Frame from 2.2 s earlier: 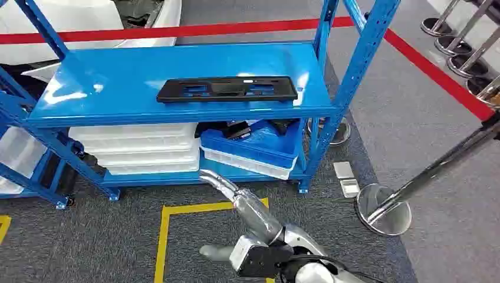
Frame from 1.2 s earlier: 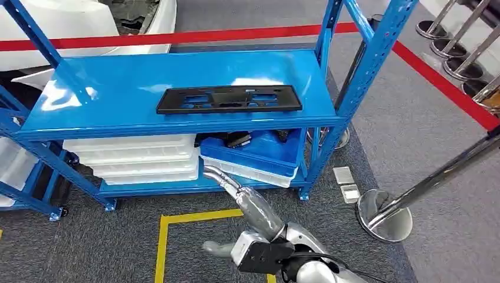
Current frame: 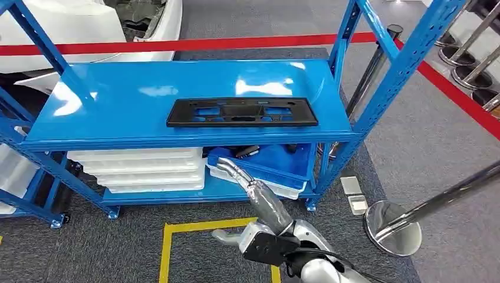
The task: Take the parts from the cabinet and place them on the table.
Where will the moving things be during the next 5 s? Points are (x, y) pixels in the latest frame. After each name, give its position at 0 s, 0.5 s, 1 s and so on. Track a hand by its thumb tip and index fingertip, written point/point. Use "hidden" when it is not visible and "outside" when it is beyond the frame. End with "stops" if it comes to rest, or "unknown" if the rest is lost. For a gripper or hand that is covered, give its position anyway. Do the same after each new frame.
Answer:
black license plate holder: (242, 112) (230, 122) (243, 135) (234, 151) (236, 158) (242, 161) stops
silver robot hand: (212, 233)/(218, 160) (212, 233)/(217, 159) (214, 231)/(220, 159) (214, 231)/(220, 159) (215, 229)/(221, 157) (217, 225)/(223, 155) (275, 183)/(292, 130) (276, 181)/(288, 134) (276, 179)/(284, 138) (278, 178)/(281, 144) (279, 177)/(278, 143)

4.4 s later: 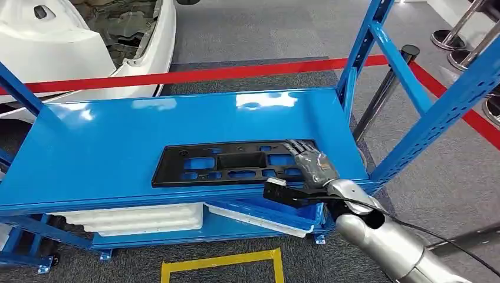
black license plate holder: (240, 163) (240, 163) (240, 163) (240, 163) (240, 163) (239, 162) (239, 162) (239, 155) (237, 147) (229, 138) (198, 134)
silver robot hand: (278, 178)/(281, 144) (279, 177)/(279, 143) (280, 176)/(278, 143) (283, 174)/(279, 142) (286, 172)/(280, 141) (289, 168)/(284, 140) (293, 165)/(287, 138) (297, 166)/(292, 145) (297, 163)/(292, 145) (292, 157)/(286, 140) (277, 152)/(270, 136)

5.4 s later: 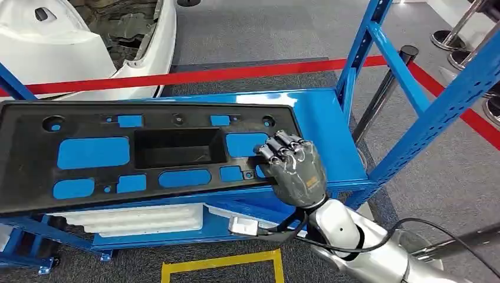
black license plate holder: (163, 153) (147, 191) (139, 224) (136, 237) (134, 237) stops
silver robot hand: (266, 167)/(256, 149) (259, 183)/(248, 162) (258, 195)/(244, 172) (256, 199)/(242, 174) (253, 199)/(239, 174) (250, 199)/(236, 174) (251, 198)/(237, 174) (248, 198)/(234, 175) (250, 199)/(235, 175) (248, 198)/(234, 176) (245, 198)/(231, 177)

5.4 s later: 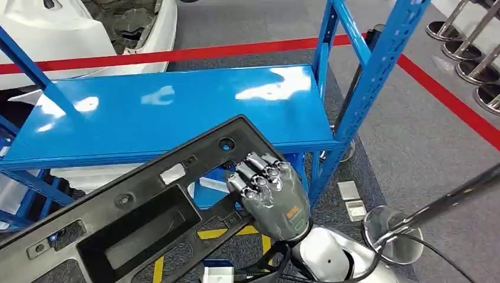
black license plate holder: (131, 238) (130, 239) (133, 237) (132, 238) (135, 229) (139, 219) (142, 211) (139, 210) (147, 203) (150, 201) (152, 198)
silver robot hand: (242, 198)/(229, 177) (237, 197)/(223, 177) (239, 196)/(226, 176) (240, 196)/(228, 178) (242, 190)/(234, 173) (243, 182)/(242, 167) (245, 176)/(248, 162) (241, 173)/(245, 159) (244, 168)/(253, 159) stops

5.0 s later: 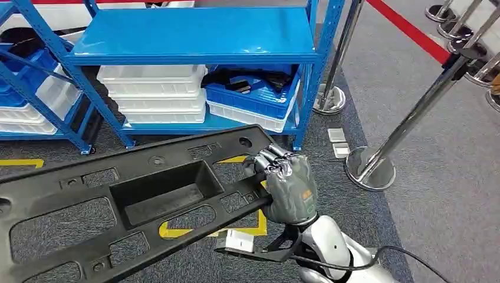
black license plate holder: (152, 198) (150, 199) (160, 189) (159, 185) (165, 179) (169, 175) (176, 173) (174, 173) (176, 174) (171, 172) (173, 170)
silver robot hand: (245, 165)/(255, 157) (244, 167)/(252, 158) (252, 160)/(262, 154) (251, 157)/(261, 151) (257, 154)/(268, 148) (259, 153)/(270, 147) (266, 154)/(277, 149) (264, 153)/(276, 148) (266, 153)/(278, 148) (263, 149)/(274, 145) (266, 148)/(277, 143)

